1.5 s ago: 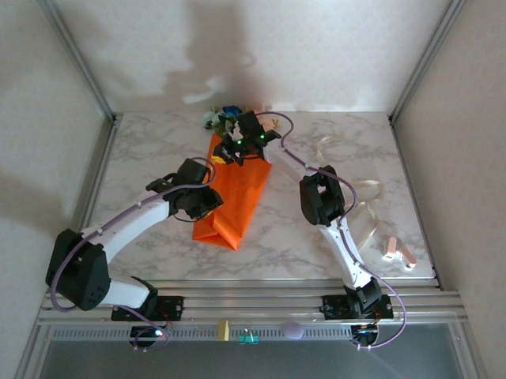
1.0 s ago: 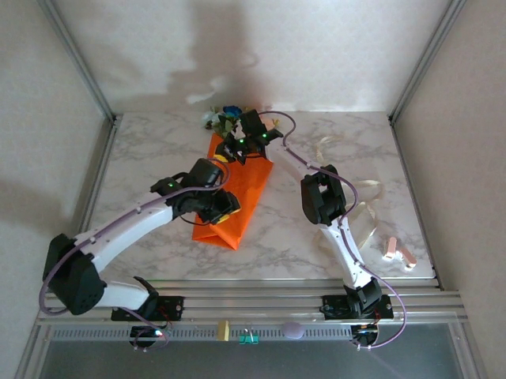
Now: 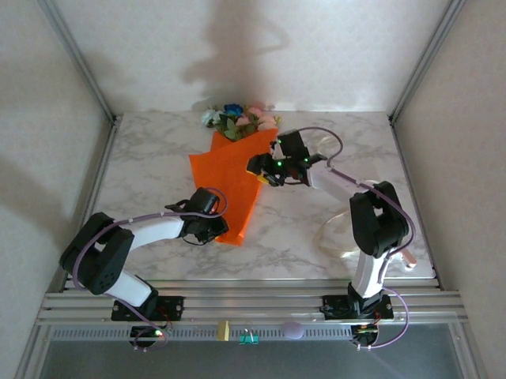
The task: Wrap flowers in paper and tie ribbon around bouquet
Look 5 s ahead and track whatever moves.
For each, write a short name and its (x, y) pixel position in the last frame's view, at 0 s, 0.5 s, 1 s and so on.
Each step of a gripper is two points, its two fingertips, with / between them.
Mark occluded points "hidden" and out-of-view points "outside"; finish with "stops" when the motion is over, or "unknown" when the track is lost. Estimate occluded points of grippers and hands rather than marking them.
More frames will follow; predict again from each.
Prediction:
robot's left gripper: (220, 233)/(225, 230) (220, 233)/(225, 231) (221, 233)/(225, 230) (222, 232)/(226, 230) (222, 232)/(226, 230) (223, 231)/(226, 229) (223, 231)/(227, 229) (220, 229)/(228, 225) (215, 217)/(222, 213) stops
robot's right gripper: (247, 171)/(257, 178) (246, 204)/(254, 209) (245, 212)/(245, 212) (250, 196)/(251, 196) (254, 183)/(254, 183) (255, 175)/(259, 179) (259, 163)/(263, 167) (262, 157)/(266, 162) (263, 158)/(265, 161) (266, 150)/(269, 154) (270, 145)/(272, 148)

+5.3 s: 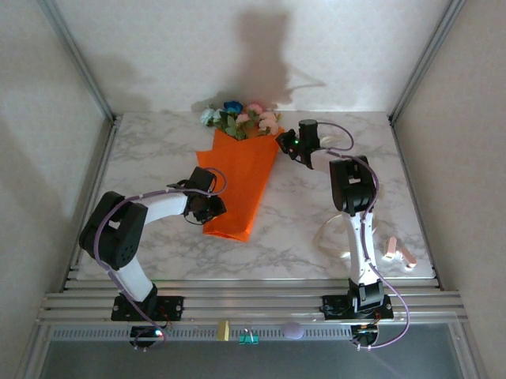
orange wrapping paper: (237, 182) (237, 182) (237, 182) (238, 182) (239, 182) (245, 182) (249, 182) stops
artificial flower bunch: (241, 121) (241, 121) (241, 120) (241, 120) (242, 119) (253, 121) (261, 122) stops
robot's left gripper: (218, 215)/(223, 212) (219, 214)/(223, 212) (219, 214)/(223, 212) (219, 214)/(223, 212) (219, 214)/(224, 212) (220, 214)/(224, 212) (221, 214)/(225, 212) (221, 214)/(226, 212) (222, 208)/(230, 200) (221, 186)/(231, 178) (225, 186)/(234, 179)
robot's right gripper: (277, 139)/(277, 140) (279, 136)/(280, 136) (274, 139)/(282, 153) (242, 199)/(250, 208) (247, 218)/(247, 218) (237, 223)/(242, 228) (234, 226)/(244, 236) (236, 236)/(242, 241) (327, 164)/(339, 178) (328, 168)/(346, 174) (328, 174)/(329, 174)

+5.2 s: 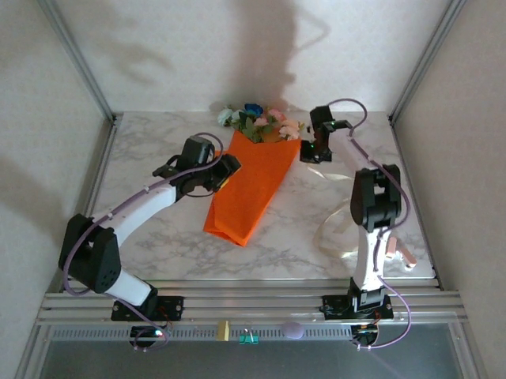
cream ribbon: (345, 205) (304, 218) (296, 220) (267, 212) (277, 218) (277, 218) (277, 218) (267, 220) (251, 240) (248, 247) (248, 247)
robot's left gripper: (228, 178)/(239, 167) (236, 172)/(241, 147) (231, 175)/(232, 167) (156, 166)/(156, 166) (157, 213)/(165, 185) (226, 216)/(238, 196) (236, 210)/(242, 198) (230, 201)/(230, 201) (196, 246)/(196, 246) (188, 257)/(188, 256) (188, 255)/(188, 254)
robot's right gripper: (307, 160)/(308, 161) (251, 161)/(251, 161) (229, 174)/(230, 174) (227, 174)/(241, 173) (270, 204)/(283, 210) (285, 202)/(296, 210) (288, 203)/(299, 212) (286, 203)/(296, 211) (260, 206)/(272, 211) (208, 228)/(224, 221) (205, 236)/(218, 224)

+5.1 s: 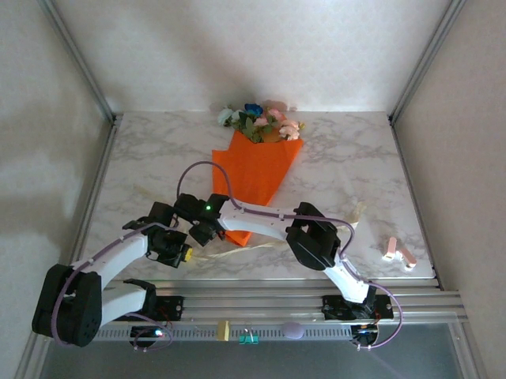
cream ribbon: (248, 247) (248, 247) (248, 247) (248, 247) (248, 247) (248, 247) (248, 247) (248, 247) (248, 247) (253, 242) (258, 224)
robot's left gripper: (188, 254)/(188, 254) (189, 254)/(189, 254) (189, 254)/(189, 254) (188, 254)/(188, 254) (189, 255)/(189, 255) (189, 255)/(189, 255) (189, 255)/(189, 255) (189, 255)/(189, 255) (191, 254)/(191, 254) (196, 233)/(196, 233) (214, 183)/(214, 183)
robot's right gripper: (203, 235)/(214, 225) (203, 233)/(211, 224) (209, 227)/(210, 226) (207, 231)/(213, 225) (199, 230)/(208, 222) (201, 233)/(212, 224) (202, 233)/(210, 227) (206, 229)/(206, 229) (219, 219)/(219, 218) (222, 220)/(222, 220) (218, 226)/(218, 226)

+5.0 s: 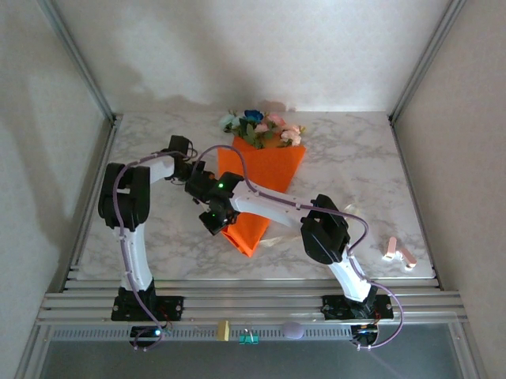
cream ribbon: (258, 224) (257, 223) (257, 222) (257, 220) (255, 204) (255, 194) (255, 194) (255, 194) (255, 194) (254, 190) (253, 184)
robot's left gripper: (214, 182)/(214, 182) (207, 176)/(207, 176) (202, 185)/(202, 185) (200, 189)/(200, 189) (198, 173)/(198, 173) (198, 175)/(200, 170) (153, 164)/(161, 144) (166, 172)/(168, 154) (163, 163)/(163, 163) (144, 132)/(144, 132) (145, 131)/(145, 131)
robot's right gripper: (218, 226)/(218, 226) (245, 218)/(261, 213) (290, 235)/(303, 246) (287, 233)/(289, 235) (301, 199)/(301, 199) (306, 189)/(307, 190) (317, 178)/(326, 189) (322, 181)/(332, 191) (347, 197)/(357, 210) (345, 199)/(349, 213) (353, 194)/(353, 195)

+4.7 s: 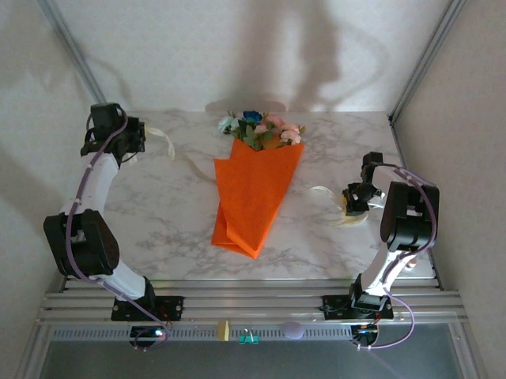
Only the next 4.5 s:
cream ribbon: (253, 188) (253, 181) (257, 181) (262, 182) (266, 186) (270, 190) (272, 193) (266, 193) stops
robot's left gripper: (143, 128)/(143, 128) (145, 130)/(145, 130) (147, 133)/(147, 133) (174, 123)/(174, 123) (299, 138)/(299, 138) (312, 185)/(327, 178) (230, 163)/(239, 149) (232, 185)/(239, 175) (242, 180)/(242, 180) (240, 190)/(240, 190)
robot's right gripper: (344, 204)/(345, 212) (367, 172)/(367, 173) (375, 165)/(375, 165) (364, 182)/(364, 182) (341, 198)/(341, 198) (334, 206)/(334, 206) (313, 212)/(313, 213) (284, 210)/(285, 210) (255, 193)/(255, 192) (243, 156)/(243, 155)

